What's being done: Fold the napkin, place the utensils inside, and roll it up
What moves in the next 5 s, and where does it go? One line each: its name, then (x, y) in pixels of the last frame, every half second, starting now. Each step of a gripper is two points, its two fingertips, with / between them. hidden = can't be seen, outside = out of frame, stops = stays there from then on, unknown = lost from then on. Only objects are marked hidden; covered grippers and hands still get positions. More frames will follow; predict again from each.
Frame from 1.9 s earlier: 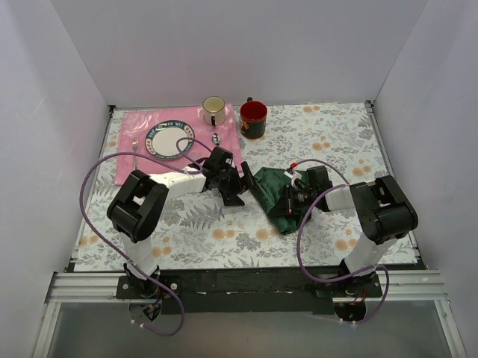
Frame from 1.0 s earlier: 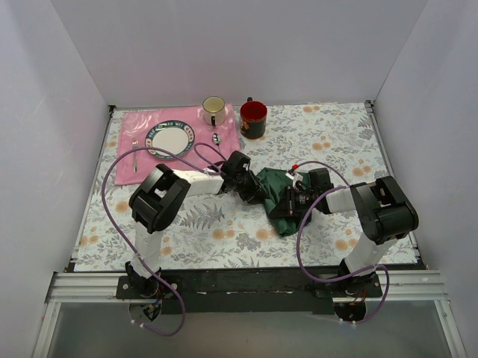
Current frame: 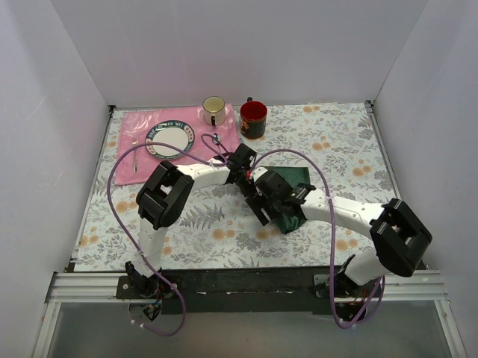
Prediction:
robot's left gripper: (264, 199)/(268, 196) (264, 200)/(268, 197) (259, 199)/(267, 194) (239, 187)/(255, 177) (256, 201)/(272, 190) (256, 201)/(270, 191) (257, 203)/(270, 190) (257, 201)/(266, 195) (259, 199)/(266, 195) stops
robot's right gripper: (262, 216)/(279, 202) (267, 210)/(274, 204) (272, 205)/(272, 205) (272, 201)/(272, 201) (269, 209)/(269, 209) (270, 208)/(270, 208) (270, 212)/(270, 212) (270, 211)/(270, 211) (272, 208)/(277, 208) (267, 207)/(283, 198) (265, 215)/(279, 207)

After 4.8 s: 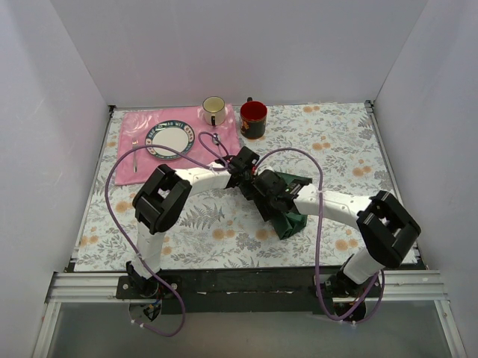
dark green cloth napkin: (287, 201) (283, 200) (281, 197) (280, 197) (281, 198) (282, 200) (283, 202) (283, 203) (279, 201) (275, 199) (275, 203)
robot's left gripper: (261, 198)/(267, 194) (260, 199)/(268, 193) (240, 201)/(258, 192) (247, 202)/(264, 191) (256, 193)/(259, 192) (257, 195)/(260, 193) (257, 199)/(260, 197) (256, 199)/(259, 197) (240, 200)/(254, 190) (240, 203)/(259, 191) (251, 199)/(259, 194)
robot's right gripper: (267, 213)/(283, 204) (270, 211)/(273, 209) (266, 206)/(268, 205) (266, 207)/(267, 207) (268, 209)/(269, 209) (267, 205)/(280, 200) (261, 218)/(276, 206) (267, 212)/(269, 211) (266, 210)/(268, 209) (262, 209)/(264, 209) (263, 213)/(264, 214)

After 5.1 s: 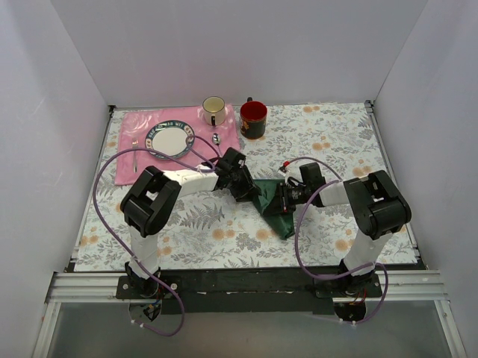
robot's right gripper: (264, 213)/(266, 213) (263, 210)/(274, 204) (261, 222)/(279, 206) (270, 213)/(273, 211) (267, 209)/(269, 208) (262, 213)/(264, 213) (266, 214)/(267, 215) (260, 209)/(273, 201) (260, 221)/(272, 209) (272, 210)/(272, 210) (268, 207)/(268, 207)

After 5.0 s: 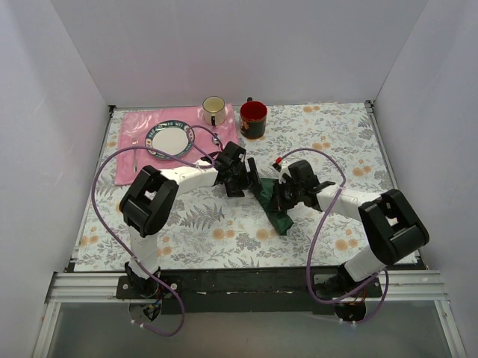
robot's left gripper: (244, 195)/(262, 188) (250, 193)/(259, 189) (251, 193)/(257, 191) (252, 193)/(259, 191) (252, 193)/(259, 191) (243, 191)/(261, 186) (250, 192)/(268, 186) (253, 188)/(265, 184) stops
robot's right gripper: (269, 207)/(269, 207) (265, 210)/(265, 210) (267, 211)/(277, 207) (257, 215)/(272, 203) (265, 210)/(269, 207) (267, 206)/(270, 205) (267, 206)/(268, 206) (269, 207)/(272, 208) (264, 206)/(279, 198) (264, 212)/(278, 200) (270, 206)/(274, 204)

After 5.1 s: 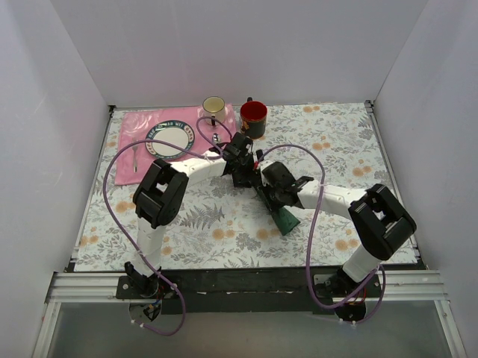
robot's left gripper: (249, 186)/(268, 180) (245, 186)/(266, 180) (250, 188)/(265, 184) (250, 188)/(263, 184) (250, 187)/(264, 183) (250, 187)/(264, 183) (239, 181)/(258, 176) (253, 178)/(270, 173) (264, 178)/(279, 173) (263, 184)/(277, 179) (262, 185)/(276, 179)
robot's right gripper: (269, 205)/(273, 203) (264, 204)/(266, 204) (266, 207)/(270, 207) (265, 208)/(280, 201) (266, 213)/(282, 199) (268, 210)/(278, 202) (271, 203)/(275, 201) (271, 202)/(273, 202) (274, 206)/(276, 206) (276, 206)/(284, 207) (284, 215)/(296, 214)

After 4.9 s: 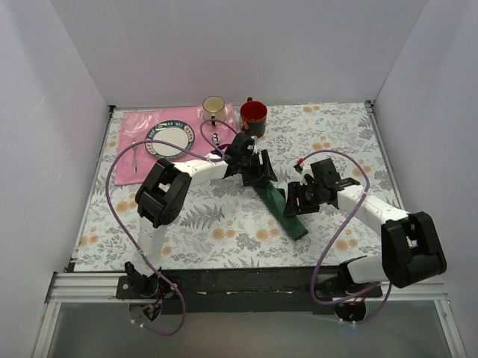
robot's left gripper: (262, 185)/(276, 179) (261, 184)/(277, 178) (243, 169)/(261, 157) (233, 173)/(251, 160) (232, 182)/(250, 169) (241, 188)/(259, 179) (255, 194)/(273, 185) (257, 190)/(261, 188) (255, 189)/(258, 188) (250, 188)/(262, 183) (237, 178)/(254, 172)
robot's right gripper: (284, 214)/(295, 212) (293, 223)/(303, 222) (271, 205)/(287, 194) (271, 211)/(283, 200) (273, 206)/(279, 201) (273, 200)/(275, 200) (270, 203)/(271, 203) (267, 206)/(276, 203) (268, 218)/(284, 205) (277, 215)/(282, 211) (273, 206)/(277, 206)

